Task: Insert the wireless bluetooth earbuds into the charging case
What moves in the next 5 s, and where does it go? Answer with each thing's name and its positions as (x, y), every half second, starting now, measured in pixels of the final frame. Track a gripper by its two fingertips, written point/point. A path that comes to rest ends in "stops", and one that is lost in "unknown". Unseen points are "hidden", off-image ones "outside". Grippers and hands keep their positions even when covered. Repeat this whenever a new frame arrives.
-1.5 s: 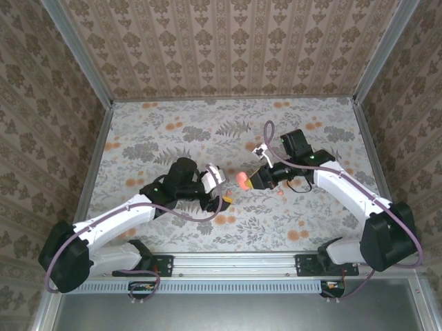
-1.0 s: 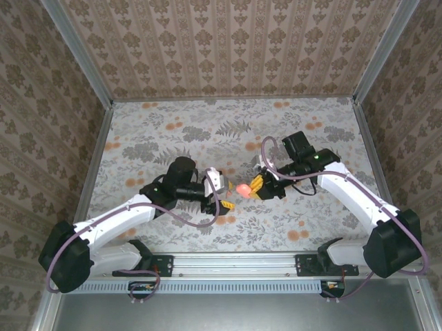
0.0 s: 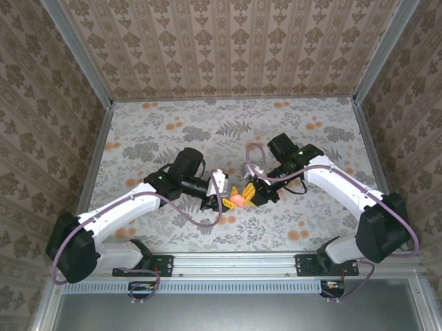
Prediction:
pink charging case: (238, 200) (240, 197) (243, 194) (243, 190) (239, 187) (227, 182) (206, 177) (197, 177) stops
robot's left gripper: (238, 197)/(236, 207) (237, 199)/(237, 204) (239, 193)/(240, 198) (242, 190)/(242, 195) (241, 192)/(241, 197) (223, 182)/(225, 185) (201, 182)/(204, 185) (193, 181)/(196, 184) stops
robot's right gripper: (244, 202)/(243, 200) (247, 201)/(245, 192) (249, 200)/(249, 183) (247, 194)/(248, 179) (250, 179)/(254, 166) (253, 165)/(262, 156) (238, 170)/(252, 170) (228, 186)/(240, 187) (227, 192)/(237, 194) (226, 193)/(232, 194) (226, 192)/(231, 193)

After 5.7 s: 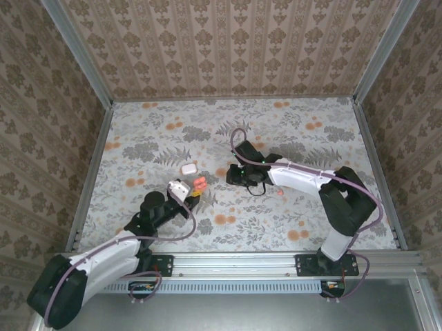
pink charging case: (200, 184) (204, 179) (211, 176) (215, 174) (216, 172) (217, 169) (217, 168) (216, 168) stops
pink earbud: hidden hidden (226, 169) (217, 168) (213, 169) (214, 170) (214, 170) (214, 171) stops
robot's left gripper: (197, 188)/(200, 190) (201, 182)/(204, 184) (209, 179)/(211, 182) (213, 178)/(215, 181) (215, 175)/(217, 178) (214, 174)/(216, 177) (214, 172)/(216, 175) (214, 171)/(216, 174) (214, 171)/(216, 174) (213, 173)/(215, 176) (211, 174)/(213, 177)
robot's right gripper: (229, 180)/(234, 180) (232, 172)/(236, 172) (228, 166)/(231, 165) (218, 165)/(221, 163) (215, 168)/(217, 166) (216, 170)/(218, 169) (216, 171)/(218, 169) (216, 171)/(222, 166) (237, 164)/(245, 160) (272, 179)/(283, 181) (273, 186)/(283, 187)

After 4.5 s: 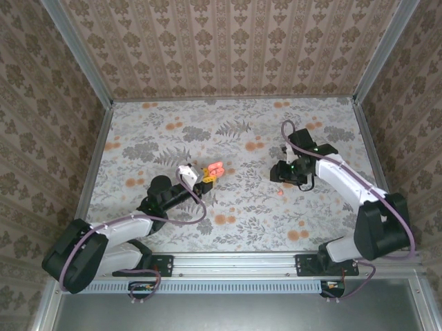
pink earbud: (280, 192) (280, 192) (279, 192) (277, 193) (276, 194) (276, 194) (274, 193) (272, 191) stops
robot's right gripper: (272, 179)/(283, 181) (273, 186)/(283, 187) (269, 187)/(277, 189) (262, 190)/(270, 190) (276, 187)/(286, 190) (272, 193)/(282, 198) (268, 192)/(278, 196) (264, 184)/(273, 187) (263, 186)/(272, 187) (266, 188)/(273, 189) (267, 187)/(272, 188)

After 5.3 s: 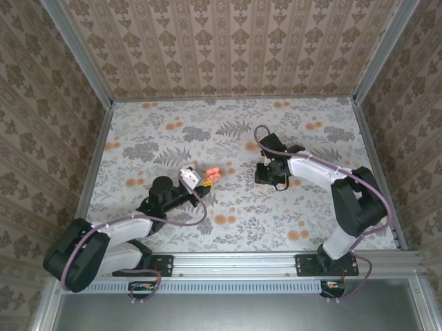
pink charging case: (213, 174) (220, 172) (222, 170) stops
pink earbud: (211, 177) (218, 175) (220, 172) (221, 170) (220, 170) (221, 169) (221, 171) stops
robot's left gripper: (210, 178)/(212, 181) (217, 176)/(220, 179) (220, 174)/(223, 177) (221, 171)/(224, 175) (221, 171)/(223, 174) (221, 170)/(223, 174) (222, 172)/(224, 176) stops
robot's right gripper: (259, 181)/(263, 182) (237, 166)/(241, 166) (230, 160)/(233, 159) (230, 162)/(233, 162) (228, 164)/(233, 163) (232, 162)/(240, 159) (254, 162)/(265, 151) (246, 179)/(250, 167) (238, 178)/(240, 167) (237, 176)/(237, 171) (234, 174)/(235, 171)

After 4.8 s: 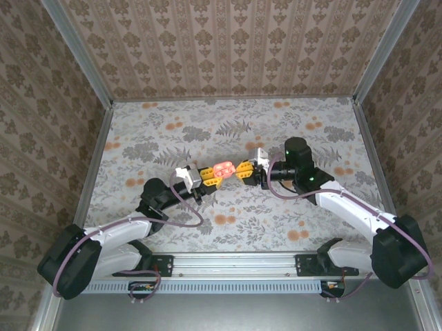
pink charging case: (223, 170) (223, 170) (222, 170) (223, 170) (224, 173) (224, 174) (224, 174) (224, 175) (224, 177) stops
robot's right gripper: (235, 175)/(236, 171) (233, 174)/(233, 171) (229, 175)/(229, 173) (227, 177)/(227, 171) (236, 183)/(239, 159) (229, 186)/(229, 165) (228, 190)/(226, 170) (228, 191)/(226, 172) (230, 190)/(227, 172) (237, 188)/(235, 169) (228, 187)/(226, 173)

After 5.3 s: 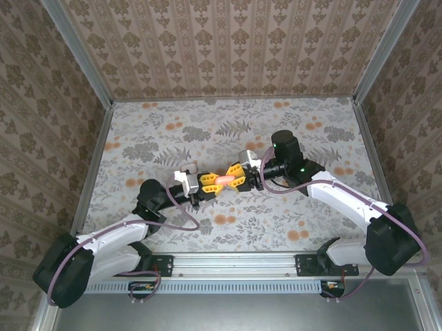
robot's left gripper: (221, 180)/(222, 185) (217, 172)/(223, 188) (194, 159)/(213, 176) (167, 165)/(191, 172) (165, 169)/(189, 175) (163, 170)/(186, 174) (155, 159)/(179, 161) (129, 156)/(154, 154) (132, 165)/(156, 164) (129, 160)/(153, 157) (129, 160)/(153, 157)
robot's right gripper: (227, 185)/(226, 177) (229, 185)/(228, 179) (230, 175)/(231, 170) (221, 173)/(224, 172) (224, 180)/(227, 180) (228, 177)/(234, 177) (244, 165)/(253, 165) (281, 155)/(304, 154) (291, 160)/(315, 158) (295, 152)/(318, 151) (295, 152)/(318, 151)

